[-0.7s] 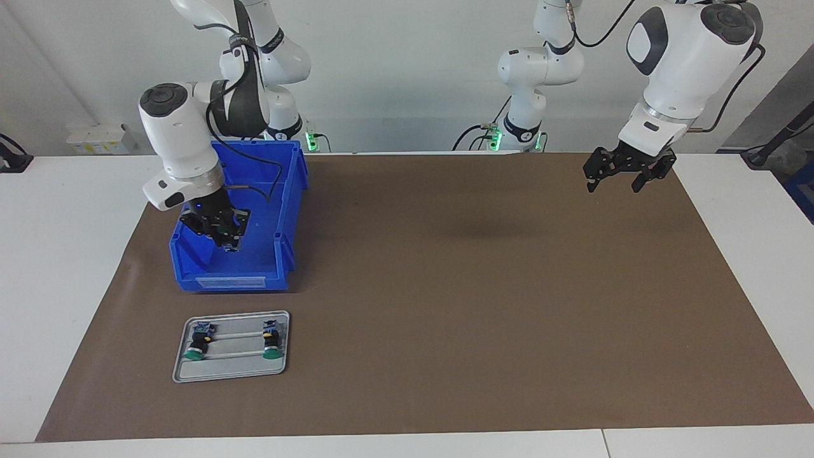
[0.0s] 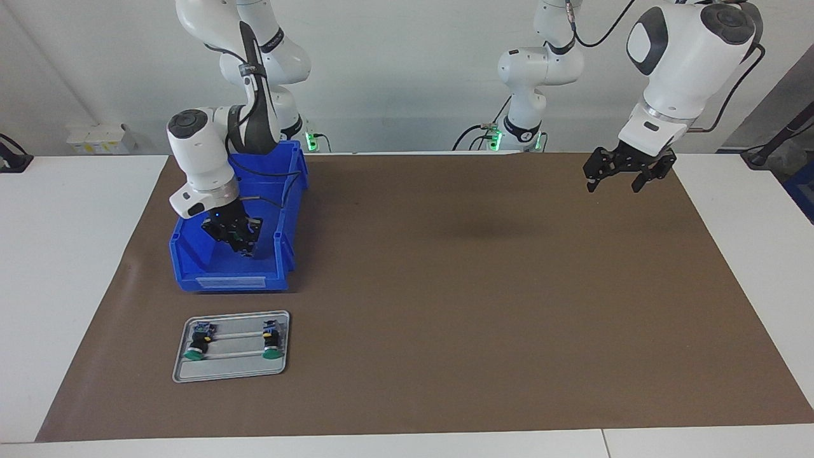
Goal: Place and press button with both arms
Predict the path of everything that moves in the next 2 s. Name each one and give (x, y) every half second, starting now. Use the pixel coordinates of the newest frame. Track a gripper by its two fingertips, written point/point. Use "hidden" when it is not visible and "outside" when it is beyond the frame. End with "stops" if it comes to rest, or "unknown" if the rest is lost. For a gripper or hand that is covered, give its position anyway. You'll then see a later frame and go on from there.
robot's right gripper: (238, 250)/(250, 250) (228, 249)/(258, 249) (200, 227)/(239, 230) (167, 180)/(211, 184) (166, 177)/(211, 180)

